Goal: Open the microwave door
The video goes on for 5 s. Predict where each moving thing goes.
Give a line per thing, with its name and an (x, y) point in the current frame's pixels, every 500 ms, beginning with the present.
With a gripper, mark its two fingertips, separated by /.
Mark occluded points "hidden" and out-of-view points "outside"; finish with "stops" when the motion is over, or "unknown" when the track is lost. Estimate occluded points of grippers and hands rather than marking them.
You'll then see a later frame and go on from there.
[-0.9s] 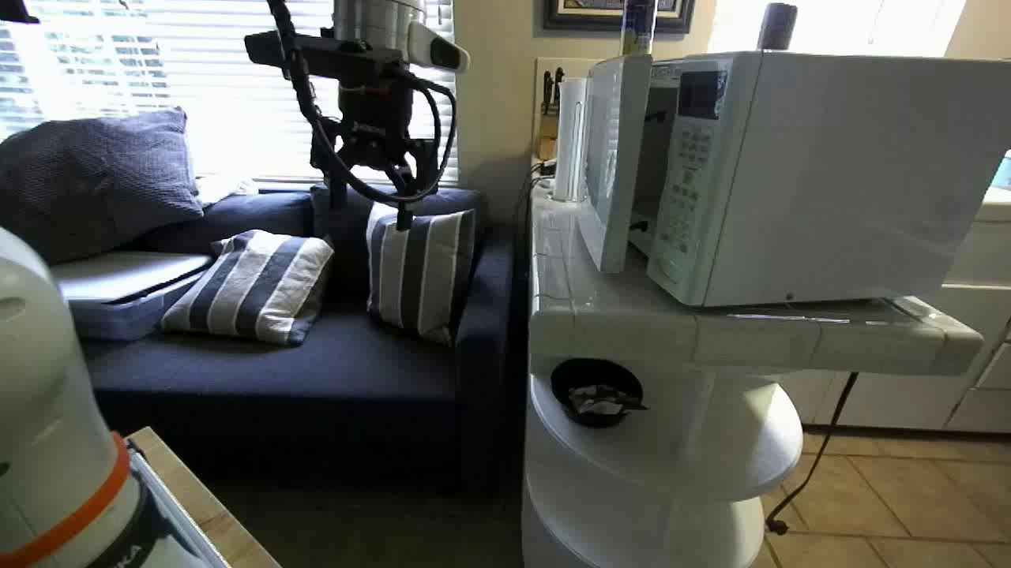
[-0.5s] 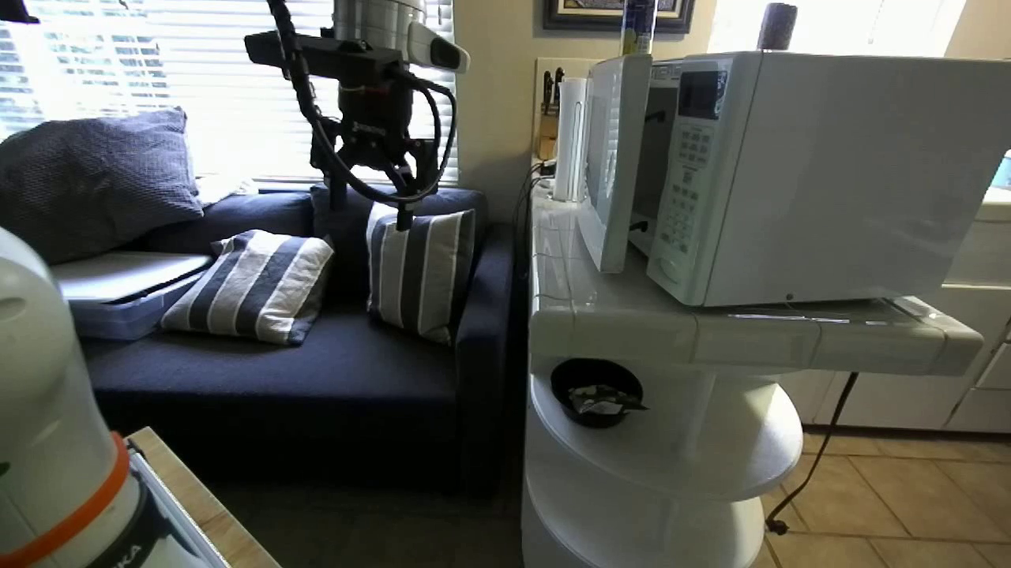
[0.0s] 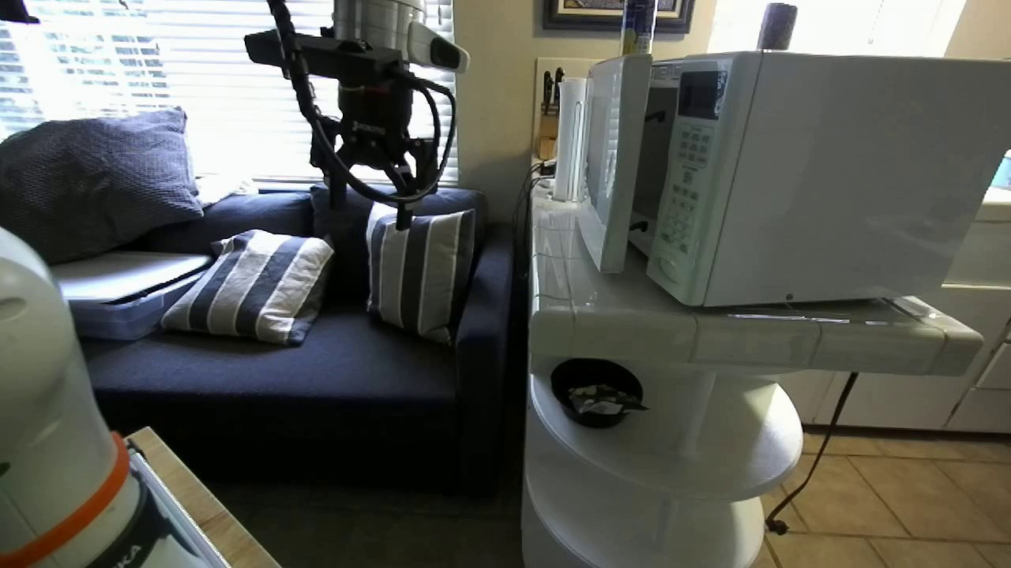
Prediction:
white microwave door: (610, 156) (610, 156) (610, 156) (610, 156) (610, 156) (610, 156) (607, 156) (602, 156) (570, 153) (518, 146) (496, 137)
gripper: (403, 229)/(342, 212) (419, 131)/(359, 115) (458, 41)/(421, 22) outside outside (651, 9)/(650, 9) (656, 49)/(655, 48) (654, 67)/(653, 67) (598, 75)/(597, 74) (482, 85)/(482, 85) (463, 106)/(463, 105)

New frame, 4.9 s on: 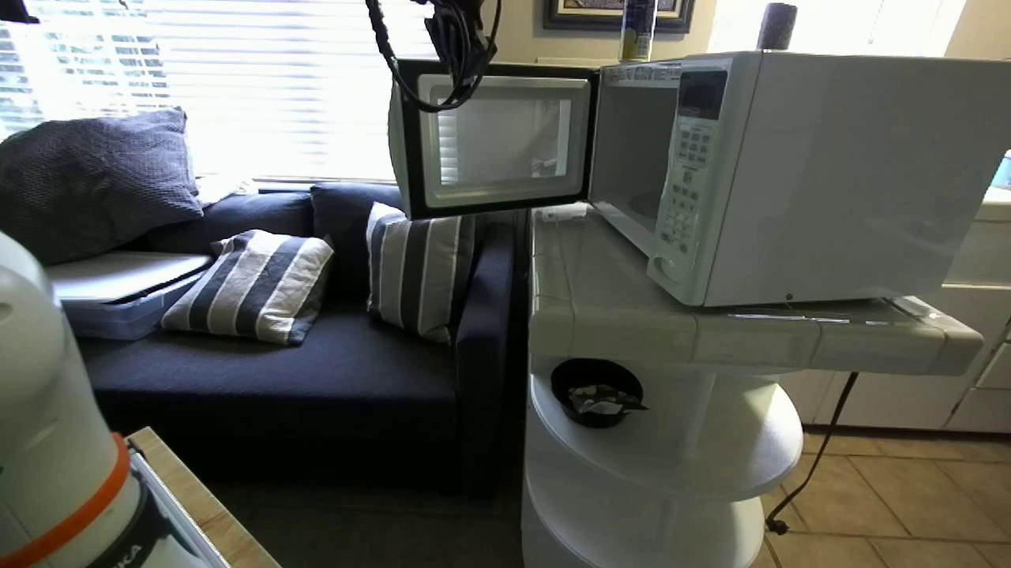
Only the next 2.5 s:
gripper: (464, 100)/(464, 100) (464, 116)/(450, 114) (468, 95)/(419, 101) (462, 68)/(401, 77) (459, 57)/(398, 66) (459, 57)/(398, 66)

